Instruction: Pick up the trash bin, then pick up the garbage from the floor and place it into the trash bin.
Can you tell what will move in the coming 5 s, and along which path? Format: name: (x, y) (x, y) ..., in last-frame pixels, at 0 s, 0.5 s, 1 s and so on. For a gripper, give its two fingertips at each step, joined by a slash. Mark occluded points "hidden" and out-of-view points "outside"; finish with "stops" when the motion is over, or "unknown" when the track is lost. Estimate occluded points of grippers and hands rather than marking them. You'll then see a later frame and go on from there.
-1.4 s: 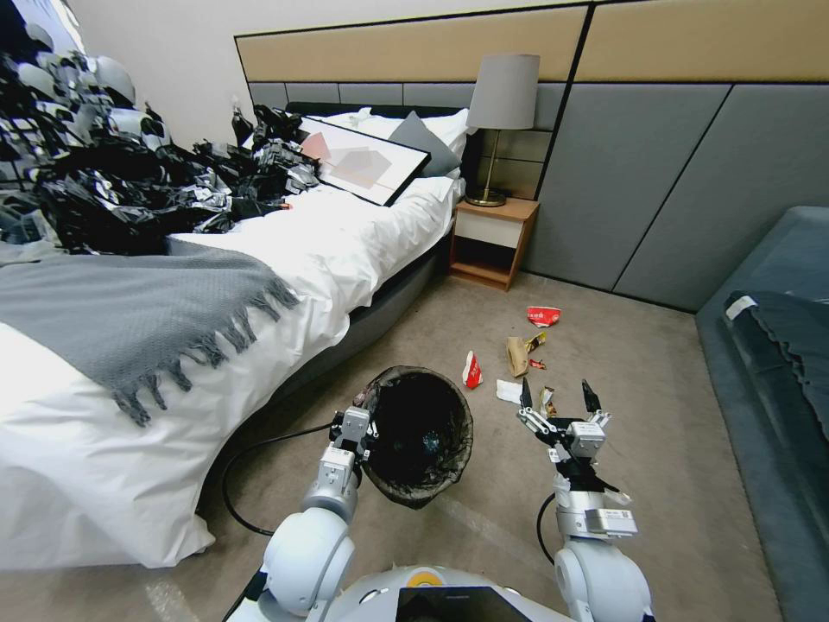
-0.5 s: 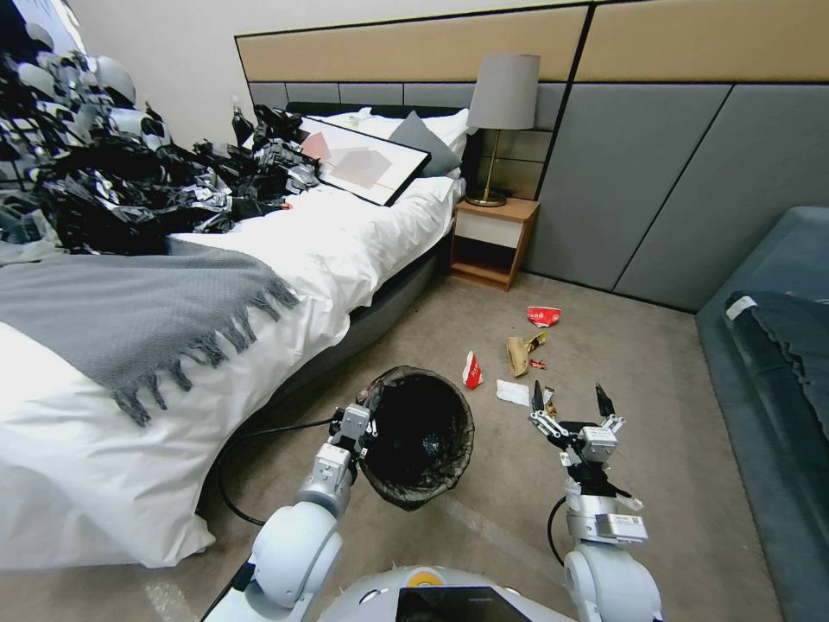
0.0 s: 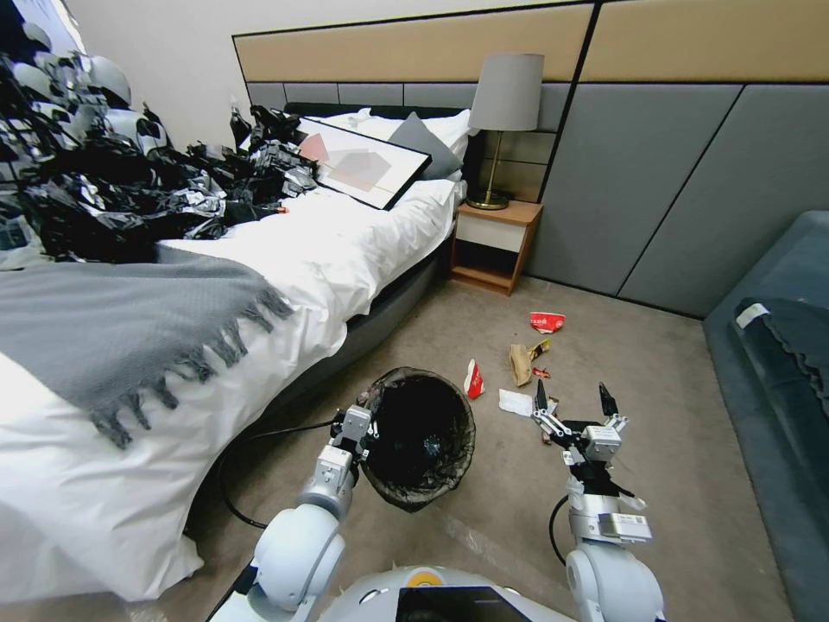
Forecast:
yellow snack wrapper: (551, 421) (557, 437) (564, 452) (571, 468) (576, 479) (580, 491) stops
white tissue: (516, 403) (520, 417) (525, 431) (530, 444) (534, 455) (539, 466) stops
crushed red paper cup: (474, 380) (477, 392) (480, 405) (483, 417) (485, 427) (487, 437) stops
robot's right gripper: (597, 384)/(538, 382) (597, 384)/(539, 382) (598, 384)/(540, 381) (598, 385)/(540, 382) (598, 385)/(540, 383) (601, 380)/(543, 378) (604, 392)/(553, 387) (602, 423)/(558, 418) (610, 462)/(568, 456) (609, 480)/(568, 474) (602, 496)/(563, 488)

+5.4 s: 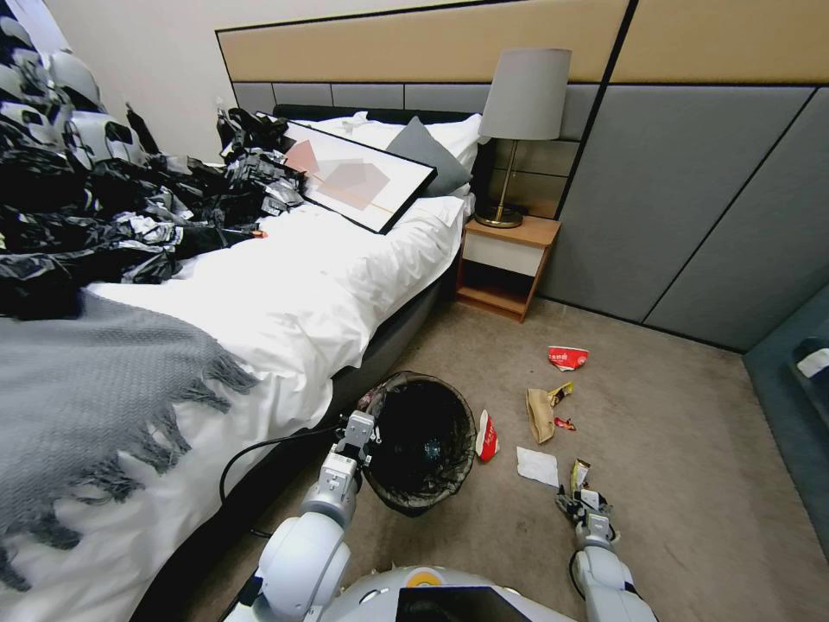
yellow snack wrapper: (580, 491) (583, 491) (585, 491) (593, 483) (581, 431) (521, 366) (452, 374) (429, 406) (424, 420) (420, 442) (413, 463)
robot's left gripper: (374, 405)/(374, 405) (375, 405)/(375, 406) (377, 405)/(377, 405) (377, 405)/(377, 405) (379, 408)/(379, 408) (383, 411)/(384, 411) (388, 413)/(389, 413) (385, 408)/(386, 408) stops
robot's right gripper: (598, 501)/(563, 493) (596, 501)/(567, 494) (594, 497)/(581, 493) (587, 491)/(587, 491) (586, 433)/(586, 433) (510, 352)/(509, 352) (433, 395)/(432, 396) (415, 423)/(415, 424) (415, 433)/(415, 433) (431, 420)/(407, 440) (447, 407)/(404, 444)

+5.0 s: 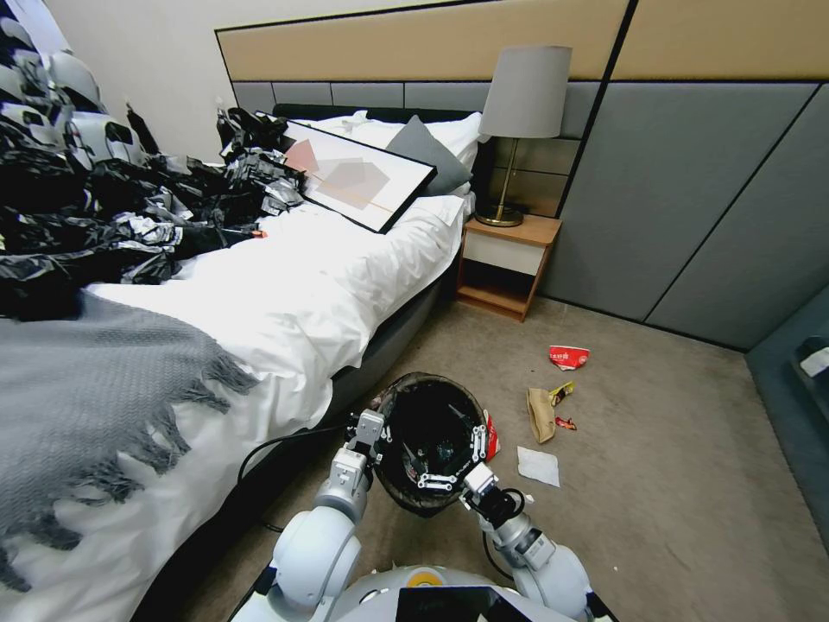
robot's right gripper: (447, 407)/(404, 444) (493, 376)/(441, 401) (592, 396)/(532, 393) (598, 402)/(539, 394) (581, 398)/(532, 392) (563, 429)/(524, 423) (568, 446)/(531, 440) (568, 460)/(533, 454) (558, 467)/(524, 461) (556, 476)/(526, 470) (548, 475)/(530, 472)

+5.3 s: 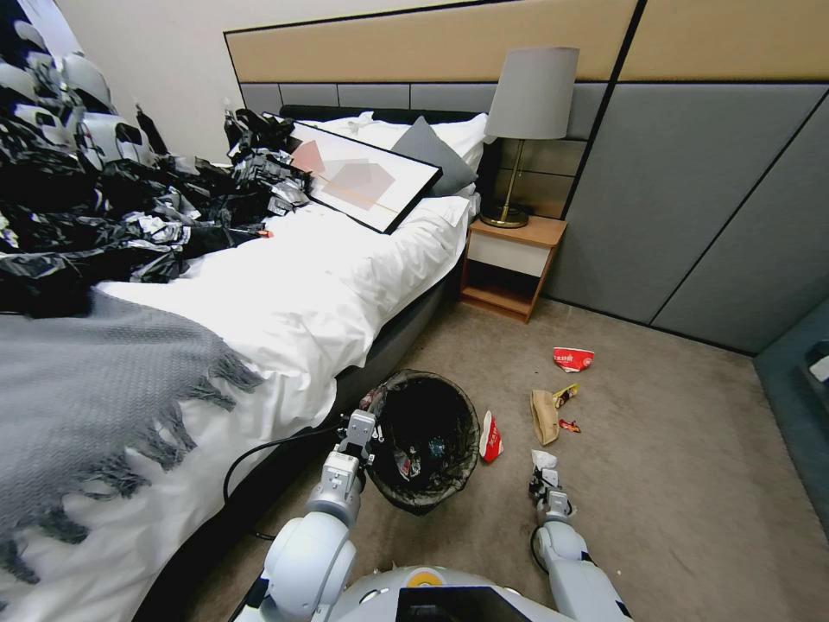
white tissue: (544, 465) (545, 466) (538, 405) (490, 360) (432, 377) (413, 413) (418, 420) (424, 422) (427, 432) (428, 445) (427, 448)
robot's right gripper: (543, 475)/(537, 474) (543, 473)/(543, 473) (538, 420)/(538, 420) (485, 347)/(484, 347) (421, 390)/(421, 390) (412, 433)/(412, 434) (427, 423)/(416, 432) (448, 407)/(417, 433) (454, 404)/(416, 436) (459, 400)/(421, 433) (542, 365)/(483, 379)

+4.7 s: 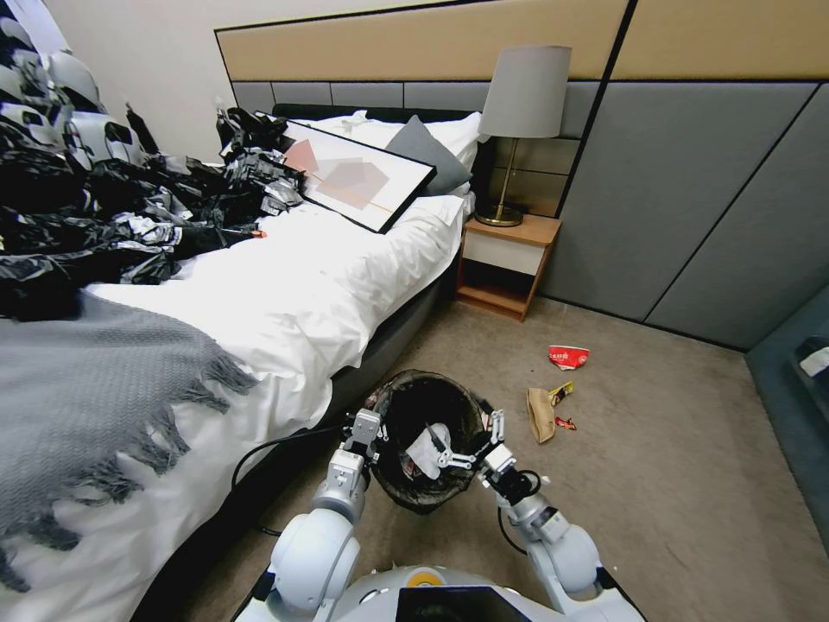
crushed red paper cup: (487, 437) (487, 437) (487, 437) (487, 437) (487, 437) (487, 437) (487, 437) (485, 436) (484, 435) (484, 430) (485, 419)
robot's right gripper: (469, 390)/(427, 423) (575, 379)/(513, 382) (589, 396)/(529, 392) (575, 376)/(522, 374) (528, 388)/(490, 389) (500, 406)/(469, 407) (496, 420)/(467, 421) (496, 433)/(467, 434) (490, 432)/(470, 432) (486, 429)/(482, 429) (488, 425)/(488, 425)

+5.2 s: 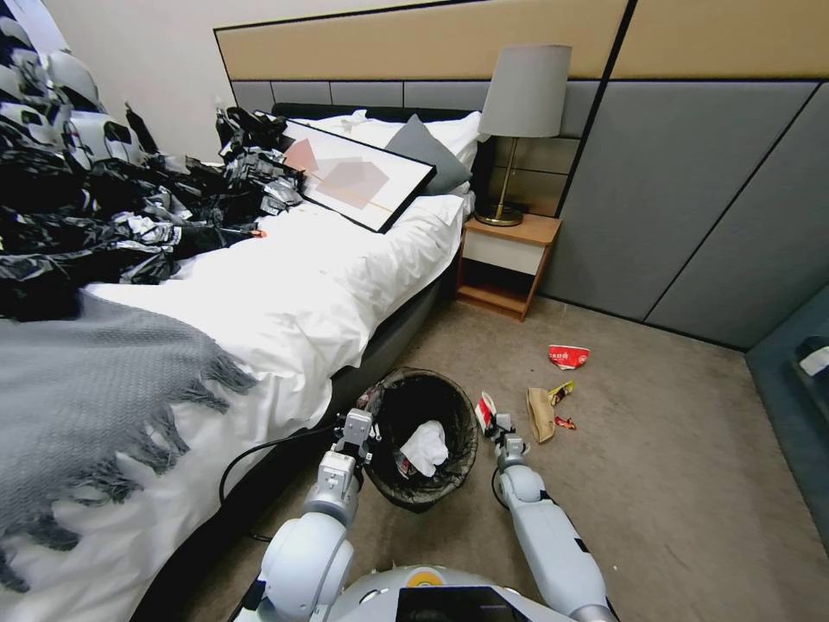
crushed red paper cup: (486, 415) (492, 347) (453, 338) (440, 373) (430, 405) (430, 423) (414, 437) (409, 435) stops
robot's right gripper: (491, 411)/(491, 411) (497, 338)/(497, 338) (460, 335)/(460, 335) (431, 385)/(431, 385) (435, 402)/(435, 402) (443, 402)/(429, 412) (455, 394)/(420, 420) (487, 361)/(437, 386) (582, 390)/(523, 388) (586, 406)/(529, 400) (592, 404)/(534, 398)

